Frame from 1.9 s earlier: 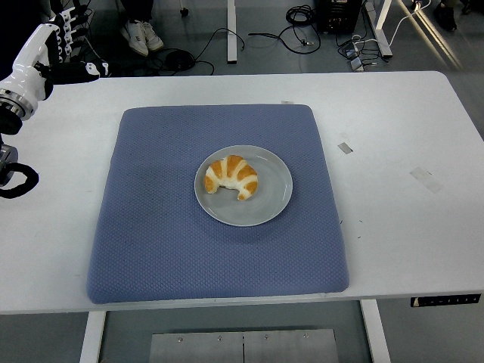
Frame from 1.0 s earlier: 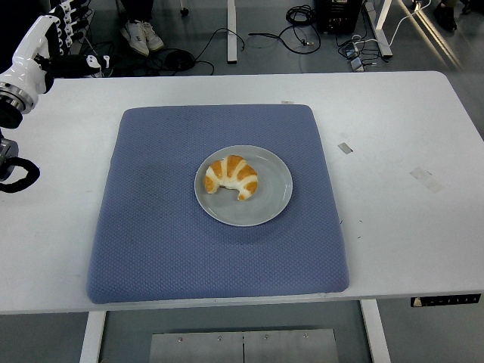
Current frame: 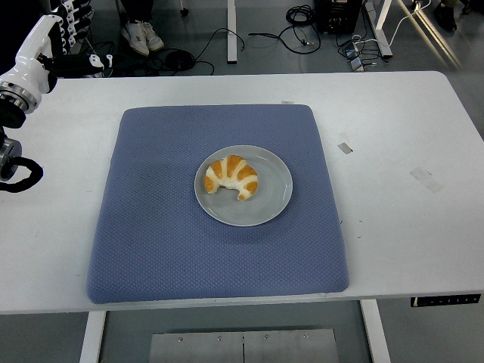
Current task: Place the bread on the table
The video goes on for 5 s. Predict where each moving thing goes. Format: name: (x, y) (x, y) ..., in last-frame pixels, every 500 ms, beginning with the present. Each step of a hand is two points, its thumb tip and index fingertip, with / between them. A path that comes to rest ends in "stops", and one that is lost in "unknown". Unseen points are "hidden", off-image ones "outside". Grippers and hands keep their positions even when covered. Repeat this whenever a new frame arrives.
white and black robot hand: (111, 58)/(89, 2) (112, 58)/(90, 2) (114, 59)/(91, 2) (139, 69)/(117, 6) (184, 101)/(174, 31) (206, 141)/(209, 72) (219, 171)/(231, 107) (223, 187)/(243, 126) (224, 191)/(246, 137) (228, 191)/(250, 145) (229, 191)/(249, 154)

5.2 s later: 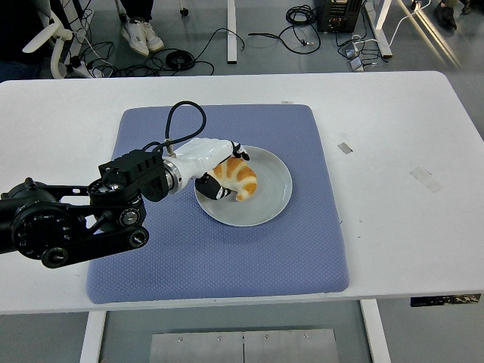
striped croissant: (231, 176) (231, 179) (228, 176) (217, 164) (191, 144) (159, 132) (152, 145) (147, 150) stops
white and black robot hand: (230, 192)/(248, 159) (229, 190)/(245, 166) (226, 185)/(241, 165) (216, 172)/(229, 152) (189, 152)/(202, 132) (158, 140)/(170, 120) (151, 154)/(162, 130) (144, 165)/(158, 124) (147, 161)/(159, 99) (124, 99)/(109, 28) (78, 55)/(21, 2)

